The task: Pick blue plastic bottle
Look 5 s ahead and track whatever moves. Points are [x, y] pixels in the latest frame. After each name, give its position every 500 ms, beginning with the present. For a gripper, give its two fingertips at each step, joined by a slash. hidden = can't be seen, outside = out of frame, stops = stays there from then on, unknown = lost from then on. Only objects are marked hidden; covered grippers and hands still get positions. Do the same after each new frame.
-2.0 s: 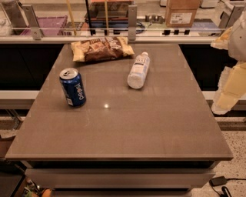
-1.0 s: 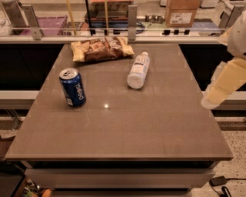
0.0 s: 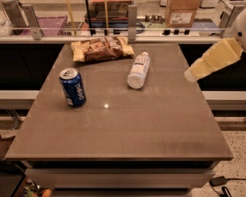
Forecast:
robot gripper: [188, 77]/[236, 35] [184, 63]/[239, 33] [181, 56]/[240, 32] [180, 54]/[240, 32] [174, 47]/[238, 35] [165, 38]/[234, 38] [157, 30]/[225, 38] [148, 28]/[211, 38] [141, 29]/[201, 39] [134, 33]/[192, 44] [130, 37]/[184, 50]

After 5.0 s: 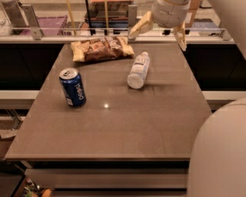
robot gripper: [130, 37]/[184, 50] [127, 43]/[179, 56] [125, 50]/[175, 62] [122, 54]/[170, 64] [120, 56]/[167, 66] [119, 57]/[166, 68] [121, 58]/[166, 72] [119, 59]/[165, 73] [118, 60]/[164, 74] [120, 63]/[159, 74] [126, 68]/[148, 75]

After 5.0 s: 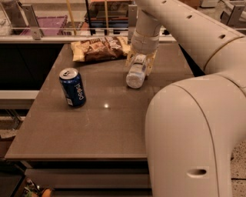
clear plastic bottle with blue label: [138, 70] [136, 69] [136, 68] [138, 68] [144, 68] [152, 65] [158, 61] [164, 49] [168, 38] [170, 32] [165, 30]
robot gripper: [126, 68]/[148, 75] [126, 68]/[146, 75] [126, 68]/[145, 75] [128, 68]/[147, 74] [135, 65]/[153, 73] [142, 62]/[161, 70] [148, 56]/[168, 65] [153, 46]/[173, 56] [158, 38]/[177, 47] [159, 33]/[178, 41] [154, 32]/[173, 39]

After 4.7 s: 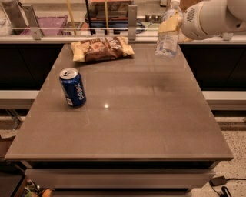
clear plastic bottle with blue label: [169, 31] [162, 30] [161, 30] [164, 30] [170, 30] [172, 28] [168, 29] [159, 34] [151, 41] [161, 37] [167, 34]
robot gripper: [158, 32]/[177, 40] [152, 31]/[171, 38] [150, 31]/[170, 37] [153, 31]/[172, 36] [158, 32]/[177, 36] [160, 30]/[179, 34] [156, 32]/[175, 34] [148, 36]/[168, 37] [141, 43]/[161, 41] [151, 41]/[172, 36] [158, 39]/[178, 34]

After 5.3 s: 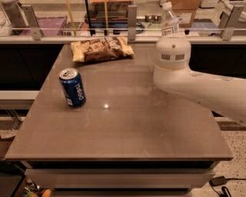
clear plastic bottle with blue label: [171, 33] [170, 33] [171, 32] [169, 31] [166, 31] [164, 31] [164, 32] [164, 34] [164, 34] [164, 34] [162, 34]
robot gripper: [161, 38]/[182, 33] [159, 39]/[180, 33] [160, 38]/[182, 34] [157, 35]/[179, 36] [154, 32]/[176, 36] [152, 32]/[174, 37] [152, 32]/[173, 38] [152, 34]/[173, 39] [152, 35]/[174, 39] [152, 35]/[174, 39] [150, 35]/[172, 39]

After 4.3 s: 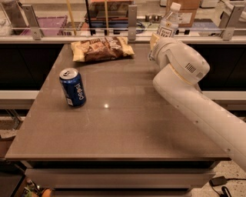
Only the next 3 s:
clear plastic bottle with blue label: [165, 34] [162, 34] [160, 34] [159, 34] [160, 34] [158, 38] [154, 51]
robot gripper: [152, 35]/[174, 39] [150, 35]/[173, 39] [148, 35]/[172, 39] [147, 35]/[171, 39] [148, 36]/[171, 39] [144, 36]/[175, 39] [133, 37]/[186, 42]

